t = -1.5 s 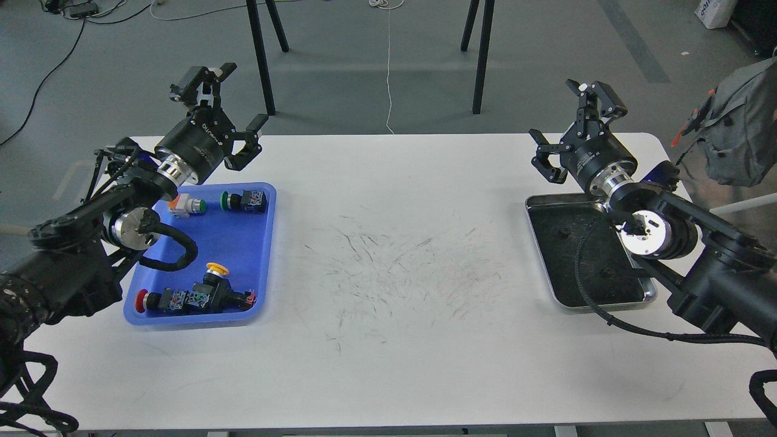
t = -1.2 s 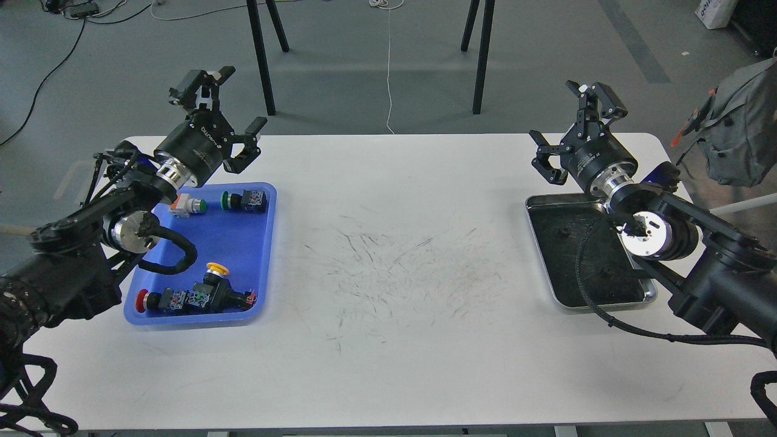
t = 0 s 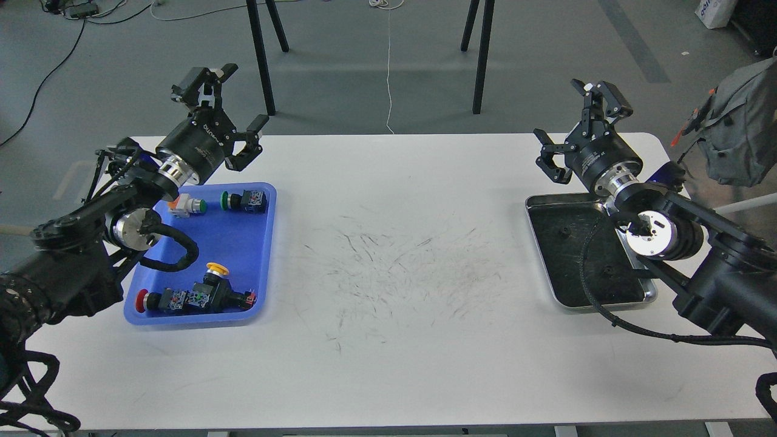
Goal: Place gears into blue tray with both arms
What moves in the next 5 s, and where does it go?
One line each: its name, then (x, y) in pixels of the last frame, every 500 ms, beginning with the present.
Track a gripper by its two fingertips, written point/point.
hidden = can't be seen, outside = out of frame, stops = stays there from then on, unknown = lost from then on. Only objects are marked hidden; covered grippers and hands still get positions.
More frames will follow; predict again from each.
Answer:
small black gear: (566, 232) (566, 232) (566, 232) (566, 232) (566, 232) hidden hidden (566, 232) (566, 232) (559, 229) (490, 179)
robot's right gripper: (573, 83)/(538, 128) (587, 87)/(555, 133) (596, 120)/(598, 166) (582, 185)/(614, 208) (570, 220)/(611, 219) (556, 224)/(598, 218) (559, 231)/(597, 224) (555, 235)/(583, 229) (563, 234)/(575, 230) (561, 233)/(562, 233) (485, 176)/(486, 176)

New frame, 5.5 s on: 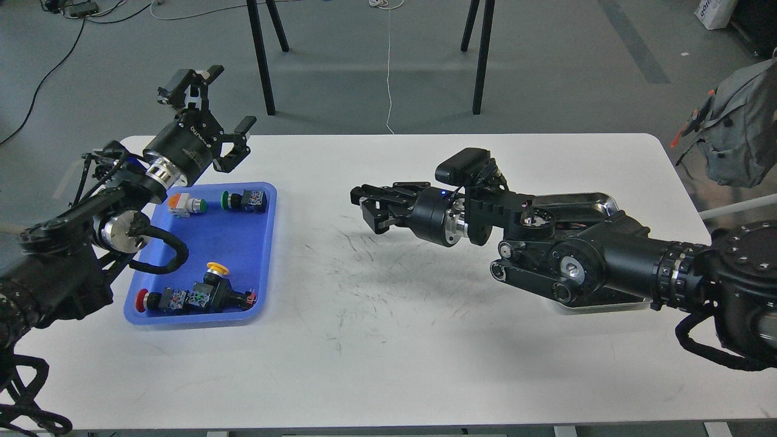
small black gear: (356, 194) (328, 268) (335, 289) (339, 291) hidden (339, 291) stops
robot's left gripper: (218, 71)/(248, 117) (214, 70)/(245, 116) (206, 71)/(237, 117) (206, 75)/(236, 120) (207, 75)/(237, 121) (170, 57)/(207, 103) (203, 74)/(229, 121) (243, 93)/(265, 141) (192, 79)/(235, 124) (196, 92)/(237, 136) (247, 131)/(266, 179)
robot's right gripper: (350, 205)/(350, 204) (329, 271)/(329, 270) (336, 293)/(337, 292) (339, 304)/(343, 298) (330, 320)/(347, 293) (306, 248)/(335, 224) (371, 70)/(396, 91) (462, 31)/(472, 66) (492, 18)/(493, 60) (575, 49)/(559, 95) (573, 62)/(558, 107)

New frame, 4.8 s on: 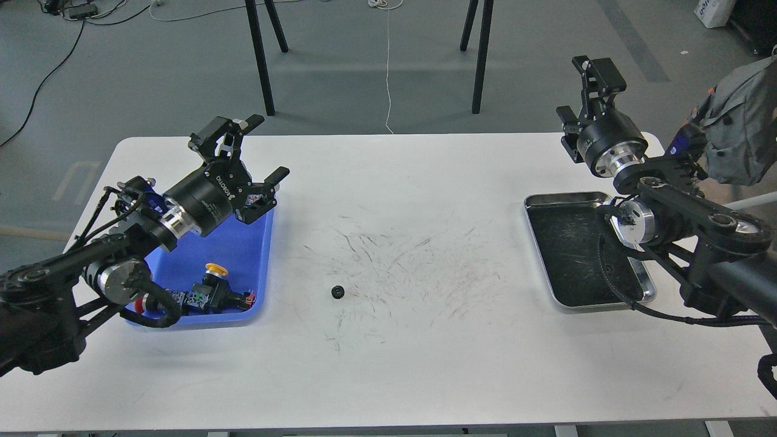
robot's left gripper: (257, 121)/(280, 168) (206, 128)/(225, 178) (255, 161)/(247, 195) (251, 143)/(237, 166) (266, 187)/(244, 192) (338, 278)/(316, 244) (369, 295)/(349, 261) (362, 299)/(346, 265) (354, 303)/(340, 271) (351, 306)/(340, 282) (352, 304)/(344, 287)
robot's right gripper: (575, 60)/(560, 105) (571, 72)/(557, 116) (577, 78)/(562, 121) (577, 80)/(561, 124) (581, 89)/(565, 132) (608, 107)/(588, 149) (617, 99)/(595, 141) (616, 96)/(594, 138) (611, 96)/(590, 138) (614, 93)/(592, 135) (625, 86)/(599, 128)

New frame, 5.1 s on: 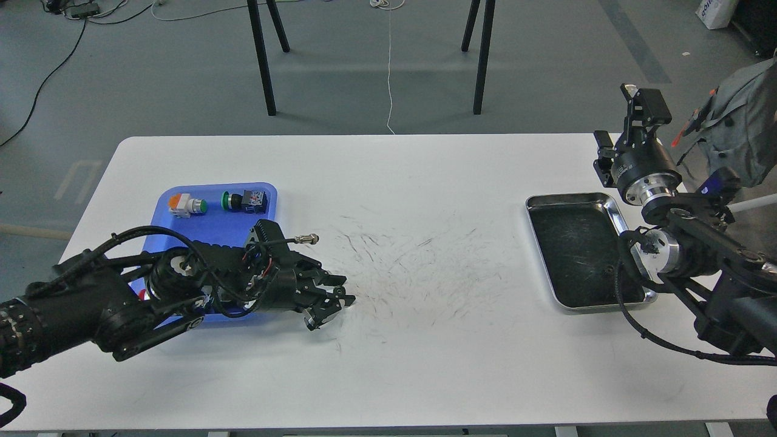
small black gear: (339, 291) (340, 291) (343, 259) (287, 196) (233, 202) (209, 213) (201, 223) (194, 234) (194, 244) stops
robot's left gripper: (351, 304)/(344, 288) (348, 299)/(345, 291) (351, 277)/(348, 271) (300, 194)/(295, 190) (240, 202)/(235, 200) (216, 215)/(210, 213) (203, 228)/(197, 226) (203, 231)/(188, 226) (211, 203)/(192, 202) (225, 46)/(214, 83) outside/(244, 28)

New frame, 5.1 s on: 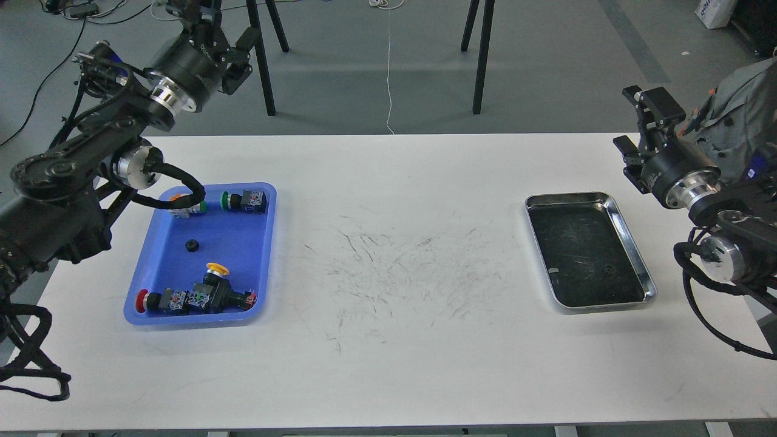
robot's left gripper: outside/(252, 28) (258, 9)/(278, 60) (256, 30)/(277, 79) (254, 36)/(277, 84) (249, 34)/(273, 82) (248, 37)/(272, 85) (247, 44)/(270, 90) stops
robot's right gripper: (626, 90)/(615, 135) (609, 165)/(636, 192) (595, 206)/(635, 209) (614, 236)/(653, 215) (608, 272)/(640, 247) (602, 281)/(631, 257) (601, 282)/(626, 260) (593, 284)/(614, 266) (602, 279)/(623, 262) (606, 275)/(620, 263) (597, 273)/(609, 264)

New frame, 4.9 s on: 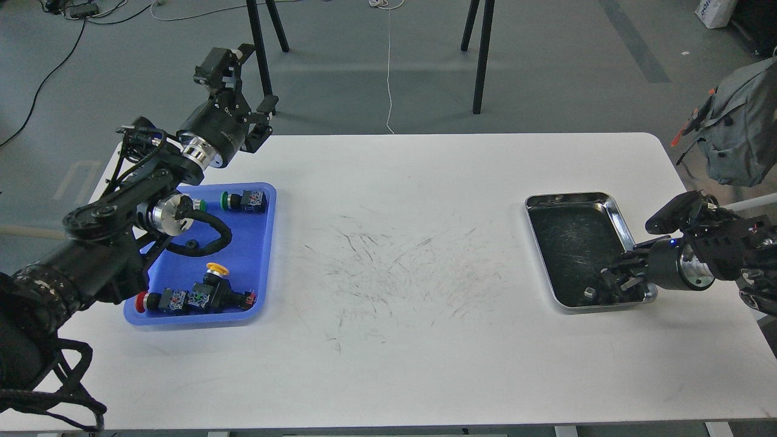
small black gear: (608, 269) (608, 269) (605, 268) (534, 232) (433, 198) (382, 251) (386, 265) (371, 271) (355, 275) (360, 281) (355, 277)
robot's left gripper: (248, 49)/(270, 96) (249, 50)/(270, 96) (249, 50)/(271, 96) (243, 51)/(265, 97) (218, 44)/(241, 91) (203, 44)/(227, 91) (197, 42)/(221, 90) (198, 43)/(223, 91) (197, 51)/(221, 98) stops
robot's right gripper: (597, 273)/(608, 264) (601, 279)/(611, 270) (602, 270)/(605, 267) (561, 228)/(561, 228) (425, 189)/(426, 188) (380, 253)/(381, 253) (385, 268)/(385, 267) (364, 276)/(364, 276) (355, 278)/(355, 277) (360, 286)/(361, 284) (354, 289)/(368, 274)

